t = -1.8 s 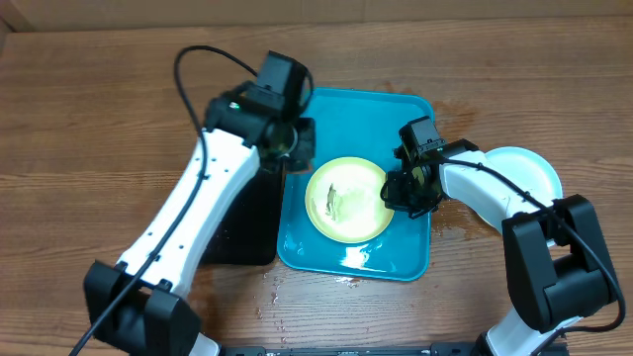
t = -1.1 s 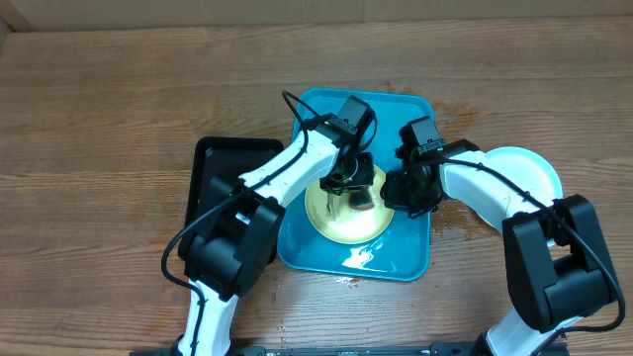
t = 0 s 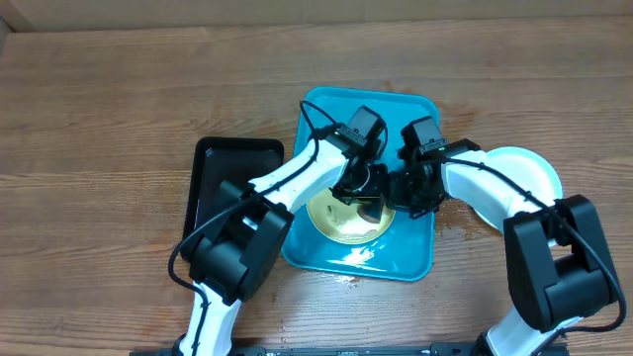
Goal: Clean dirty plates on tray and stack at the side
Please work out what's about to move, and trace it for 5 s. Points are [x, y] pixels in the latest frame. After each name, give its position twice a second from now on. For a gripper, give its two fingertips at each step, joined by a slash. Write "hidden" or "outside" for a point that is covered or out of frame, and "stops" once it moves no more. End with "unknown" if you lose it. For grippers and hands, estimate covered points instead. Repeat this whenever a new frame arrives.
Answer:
yellow plate: [351, 201] [351, 201] [340, 198] [349, 194] [349, 197] [349, 197] [355, 198] [310, 183] [242, 161] [243, 156] [246, 154]
green and red sponge: [371, 207] [342, 223] [312, 198] [358, 184] [358, 217] [277, 173] [241, 198] [226, 206] stops
robot's left gripper: [377, 198]/[377, 198] [337, 223]/[337, 223] [301, 192]/[302, 192] [365, 180]/[365, 180] [357, 216]/[358, 216] [273, 168]/[273, 168] [213, 199]/[224, 196] [199, 180]/[230, 166] [154, 173]/[209, 149] [155, 180]/[210, 157] [156, 180]/[210, 156]
robot's right gripper: [392, 205]/[393, 205] [393, 205]/[393, 205] [385, 207]/[385, 207] [391, 206]/[392, 206] [392, 206]/[392, 206] [392, 206]/[392, 206] [392, 205]/[392, 205] [364, 157]/[365, 157] [297, 147]/[297, 147] [299, 154]/[299, 154] [299, 155]/[299, 155]

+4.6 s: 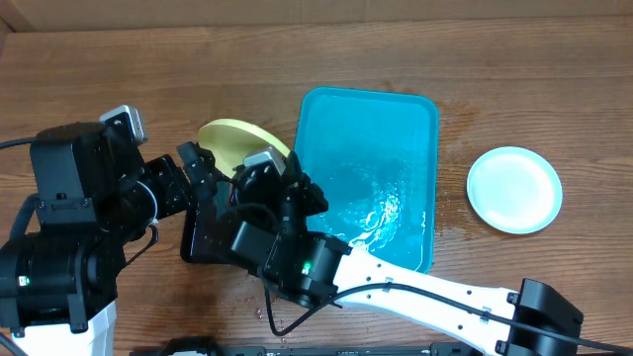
yellow plate: [244, 155] [246, 154] [269, 143] [451, 124] [498, 171] [504, 185] [508, 186] [512, 188] stops
robot's right gripper: [298, 156]/[298, 156] [299, 155]/[299, 155] [325, 137]/[325, 137] [497, 137]/[497, 137] [529, 208]/[536, 218] [498, 147]/[502, 149] [448, 175]/[448, 175] [457, 152]/[464, 154] [396, 147]/[442, 143] [404, 152]/[452, 147] [447, 193]/[499, 184]

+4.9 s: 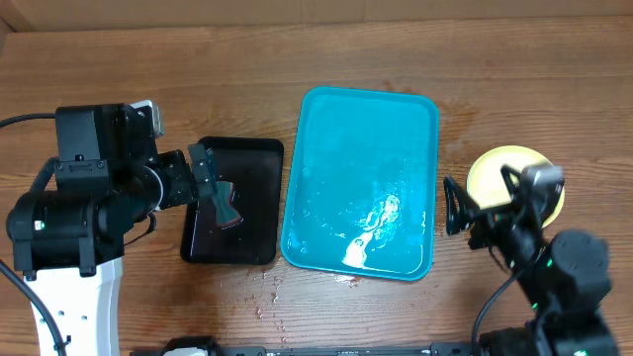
robot's left gripper: [154, 180]/[212, 164] [154, 180]/[212, 164] [154, 180]/[212, 164] [154, 180]/[212, 165] [135, 182]/[197, 174] [175, 204]/[231, 209] [188, 207]/[240, 212] stops
robot's right gripper: [447, 182]/[501, 171] [445, 205]/[496, 194] [441, 207]/[490, 196] stops

